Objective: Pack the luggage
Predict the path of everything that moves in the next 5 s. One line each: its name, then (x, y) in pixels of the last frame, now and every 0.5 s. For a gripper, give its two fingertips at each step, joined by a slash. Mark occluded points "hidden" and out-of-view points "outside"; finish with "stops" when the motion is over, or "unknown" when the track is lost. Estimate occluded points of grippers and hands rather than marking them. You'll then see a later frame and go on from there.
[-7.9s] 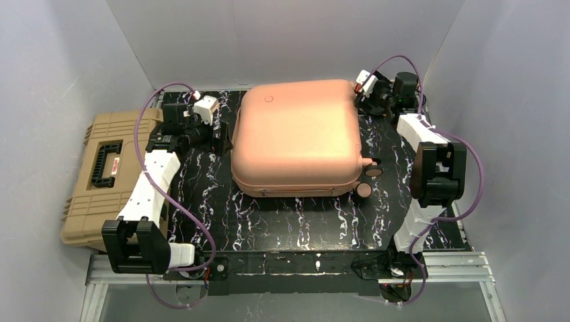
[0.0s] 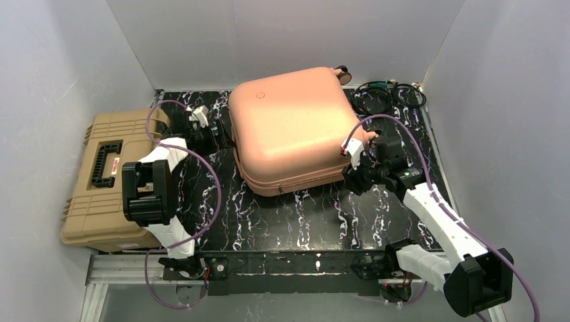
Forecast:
robot's left gripper: (216, 151)/(235, 144) (217, 151)/(236, 144) (219, 151)/(238, 145) (227, 156)/(247, 151) (231, 157)/(250, 152) stops
robot's right gripper: (344, 185)/(351, 176) (344, 176)/(351, 169) (347, 171)/(356, 162) (364, 165)/(375, 158) (346, 177)/(354, 167) (357, 170)/(365, 162) (355, 173)/(363, 165) (358, 168)/(358, 168) (359, 169)/(359, 168) (363, 166)/(365, 165) (373, 164)/(378, 162)

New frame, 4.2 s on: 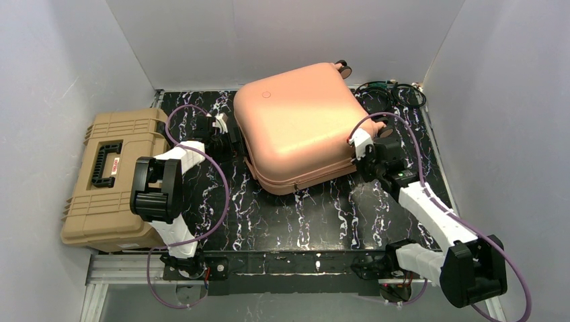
pink hard-shell suitcase: (303, 127) (304, 127) (305, 127) (305, 127) (305, 127) (305, 127) (305, 127) (305, 127) (304, 128) (297, 130) (278, 134)
robot's left gripper: (232, 159)/(251, 153) (235, 159)/(253, 154) (235, 159)/(253, 154) (235, 159)/(253, 154) (235, 159)/(253, 154) (235, 159)/(253, 154) (236, 159)/(253, 154) (248, 156)/(250, 155) (242, 161)/(245, 160) (235, 163)/(238, 162) (215, 159)/(218, 157)
robot's right gripper: (359, 168)/(361, 167) (371, 162)/(373, 161) (370, 162)/(377, 159) (361, 163)/(369, 160) (359, 170)/(364, 168) (359, 169)/(361, 168) (365, 167)/(365, 167) (372, 165)/(372, 165) (376, 162)/(376, 162) (382, 155)/(382, 155) (393, 154)/(393, 154)

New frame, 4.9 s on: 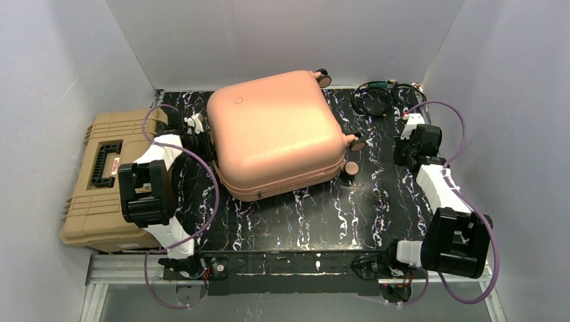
robot's left gripper: (215, 159)/(218, 157) (208, 149)/(217, 146) (207, 144)/(216, 141) (208, 143)/(218, 139) (208, 143)/(218, 139) (207, 140)/(217, 136) (209, 134)/(219, 130) (208, 132)/(217, 128) (209, 133)/(217, 130) (210, 137)/(218, 134) (210, 140)/(218, 137)
robot's right gripper: (396, 155)/(396, 155) (368, 138)/(369, 138) (356, 136)/(358, 135) (363, 142)/(366, 140) (355, 170)/(361, 165) (339, 171)/(344, 163) (338, 169)/(341, 165) (338, 171)/(341, 167) (333, 184)/(335, 178) (332, 180)/(335, 175) (337, 173)/(337, 173)

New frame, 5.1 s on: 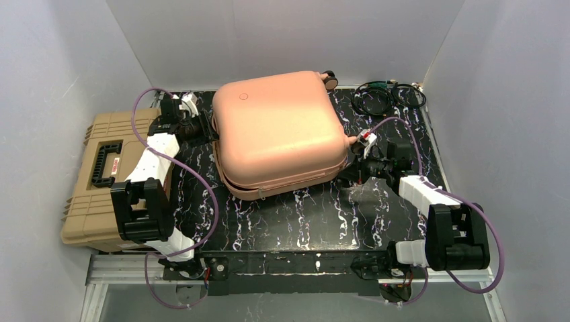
pink hard-shell suitcase: (281, 133) (282, 133) (282, 133) (283, 133) (283, 133) (283, 133) (288, 132) (293, 131) stops
robot's left gripper: (210, 140)/(218, 137) (210, 140)/(218, 138) (202, 137)/(209, 135) (210, 151)/(217, 148) (211, 151)/(218, 148) (218, 155)/(223, 153) (222, 155)/(224, 155) (226, 156)/(228, 156) (227, 156)/(228, 156) (228, 156)/(229, 156) (222, 155)/(224, 155)
robot's right gripper: (340, 172)/(340, 172) (343, 170)/(343, 170) (344, 169)/(344, 169) (344, 169)/(344, 169) (345, 169)/(345, 169) (345, 169)/(345, 169) (350, 164)/(350, 164) (361, 160)/(361, 160) (361, 160)/(361, 160) (362, 151)/(362, 151) (360, 159)/(360, 159)

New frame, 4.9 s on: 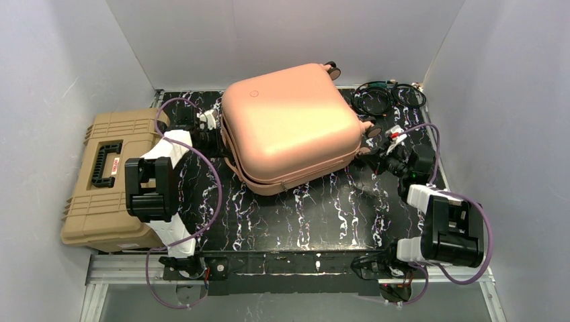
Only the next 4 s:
robot's left gripper: (225, 155)/(226, 155) (206, 141)/(220, 138) (207, 90)/(228, 95) (212, 120)/(232, 125) (208, 136)/(228, 141) (203, 139)/(223, 144) (201, 136)/(221, 141) (198, 136)/(220, 141) (194, 138)/(215, 139)
robot's right gripper: (362, 154)/(362, 154) (358, 164)/(358, 164) (368, 160)/(376, 150) (373, 149)/(374, 127) (356, 150)/(354, 136) (351, 155)/(350, 138) (341, 161)/(343, 143) (343, 161)/(348, 144) (376, 143)/(392, 125)

